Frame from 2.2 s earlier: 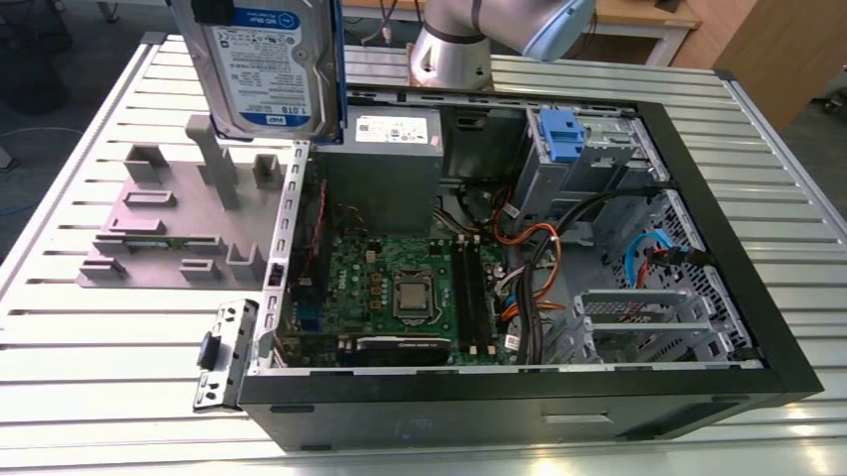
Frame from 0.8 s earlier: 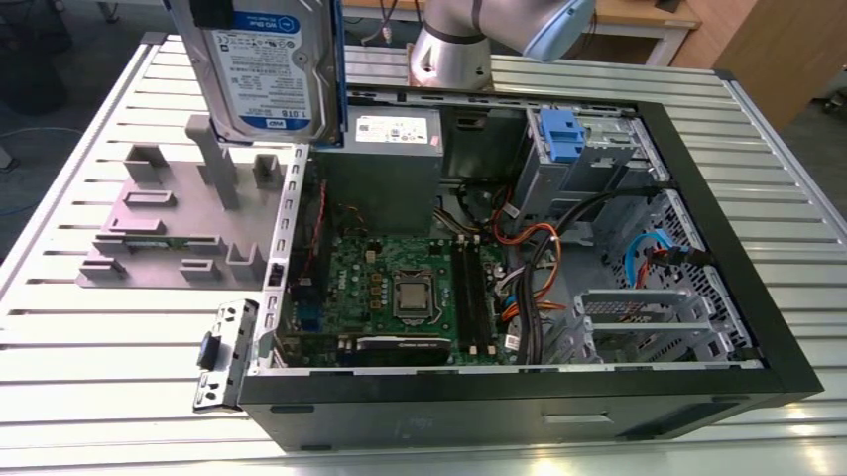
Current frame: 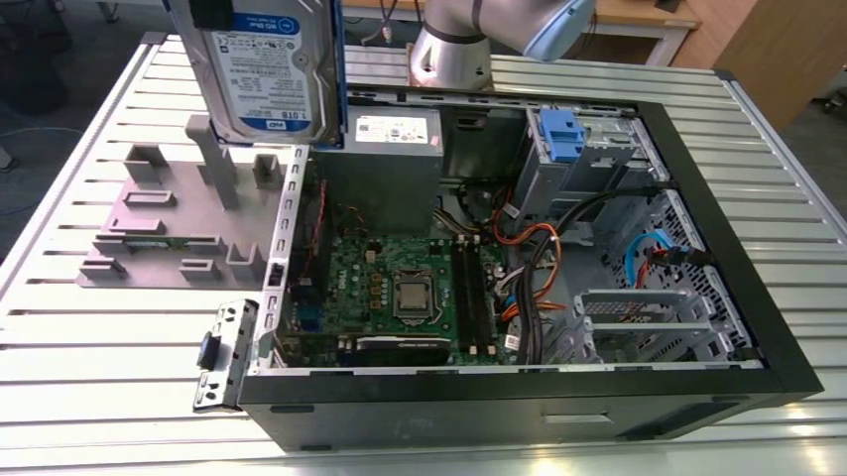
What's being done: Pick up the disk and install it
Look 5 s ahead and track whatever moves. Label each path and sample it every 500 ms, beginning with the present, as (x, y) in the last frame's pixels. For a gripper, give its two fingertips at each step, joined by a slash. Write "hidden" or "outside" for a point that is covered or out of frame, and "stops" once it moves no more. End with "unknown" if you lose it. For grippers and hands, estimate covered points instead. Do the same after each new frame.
hard disk in blue caddy: (262, 53) (263, 54) (264, 56) (269, 57) (274, 57) (280, 58) (285, 59) (290, 60) (295, 61) (299, 63) (303, 63)
gripper: (227, 4)/(217, 26) (227, 5)/(217, 27) (228, 7)/(217, 28) (233, 8)/(223, 29) (240, 9)/(230, 31) (246, 10)/(236, 32) (250, 11)/(241, 33) (254, 12)/(245, 34) (258, 13)/(249, 34) (262, 13)/(253, 35) (265, 14)/(256, 36)

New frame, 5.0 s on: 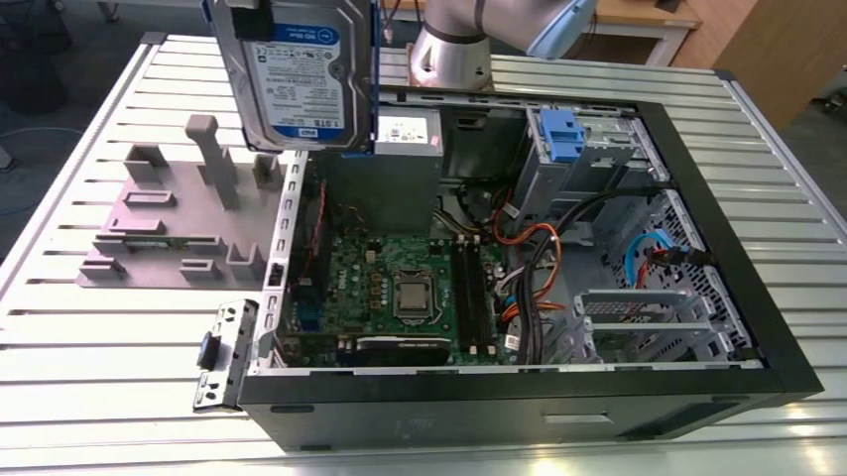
hard disk in blue caddy: (303, 63) (306, 63) (309, 64) (312, 64) (315, 65) (318, 65) (321, 66) (323, 66) (325, 67) stops
gripper: (265, 14)/(256, 36) (268, 15)/(260, 36) (271, 15)/(263, 37) (275, 16)/(267, 38) (277, 16)/(270, 38) (280, 17)/(272, 39) (283, 18)/(275, 39) (285, 18)/(278, 40) (288, 19)/(281, 40) stops

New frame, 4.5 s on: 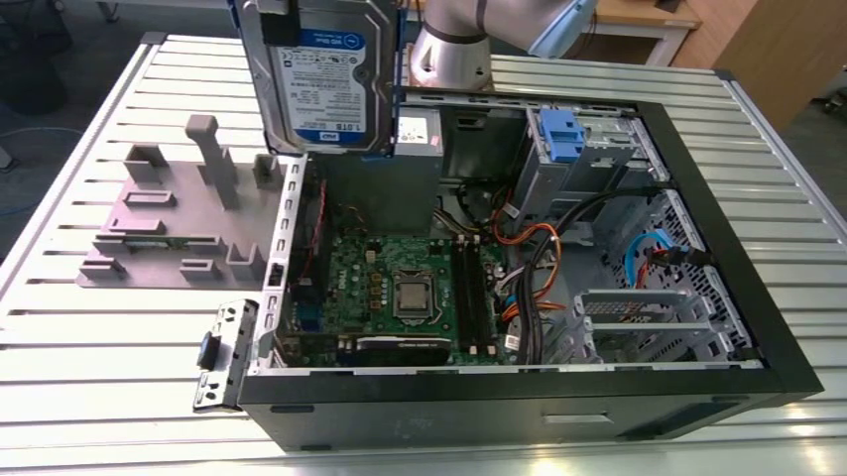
hard disk in blue caddy: (327, 67) (330, 68) (333, 69) (336, 69) (338, 69) (340, 69) (342, 70) (345, 70) (348, 71) (352, 72) (357, 73)
gripper: (290, 19)/(283, 41) (293, 19)/(286, 41) (295, 20)/(288, 42) (298, 21)/(291, 42) (300, 21)/(294, 43) (302, 21)/(296, 43) (305, 22)/(299, 44) (307, 22)/(301, 44) (310, 23)/(304, 45) (314, 23)/(308, 45) (319, 24)/(314, 46)

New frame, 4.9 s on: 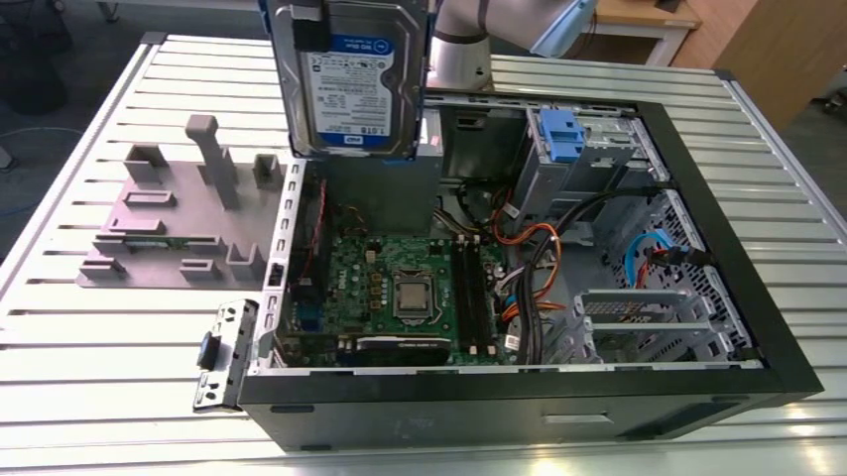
hard disk in blue caddy: (356, 73) (359, 73) (363, 73) (366, 74) (369, 74) (371, 74) (374, 75) (376, 75) stops
gripper: (318, 24)/(313, 46) (323, 25)/(318, 47) (326, 25)/(321, 47) (328, 26)/(324, 47) (331, 26)/(326, 48) (333, 26)/(329, 48) (336, 27)/(331, 49) (338, 27)/(333, 49) stops

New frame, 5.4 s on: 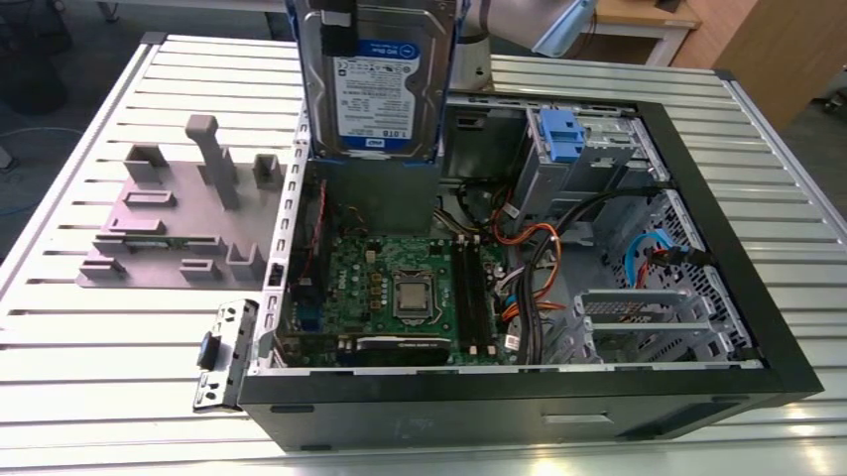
hard disk in blue caddy: (383, 77) (387, 80) (391, 83) (395, 87) (397, 90) (398, 92) (399, 94) (399, 96) (401, 97) stops
gripper: (344, 29)/(340, 50) (348, 32)/(344, 54) (352, 35)/(348, 57) (359, 42)/(355, 65) (359, 43)/(356, 66) (361, 46)/(358, 70) (361, 48)/(358, 71) (362, 49)/(359, 73) (364, 50)/(361, 74) (367, 51)/(365, 75) (372, 52)/(369, 76)

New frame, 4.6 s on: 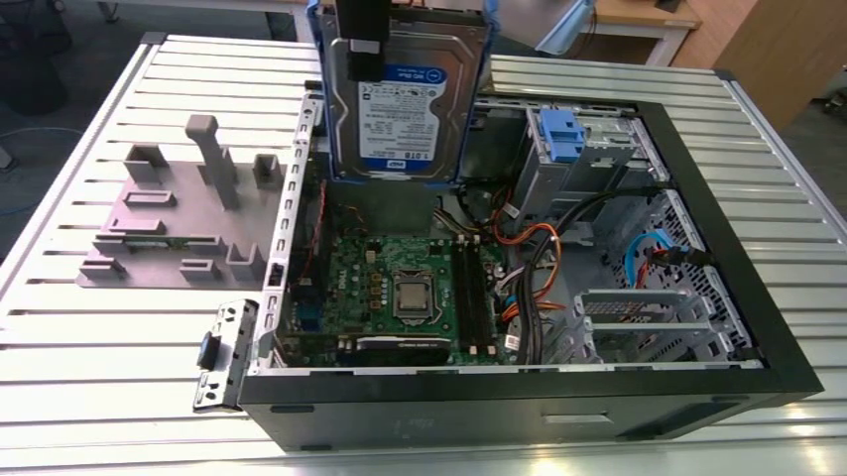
hard disk in blue caddy: (405, 98) (408, 99) (411, 99) (412, 100) (413, 101) (414, 102) (415, 102) stops
gripper: (368, 52)/(366, 75) (372, 52)/(370, 76) (375, 53)/(373, 77) (377, 54)/(375, 78) (378, 55)/(376, 79) (380, 56)/(377, 80) (381, 57)/(379, 81) stops

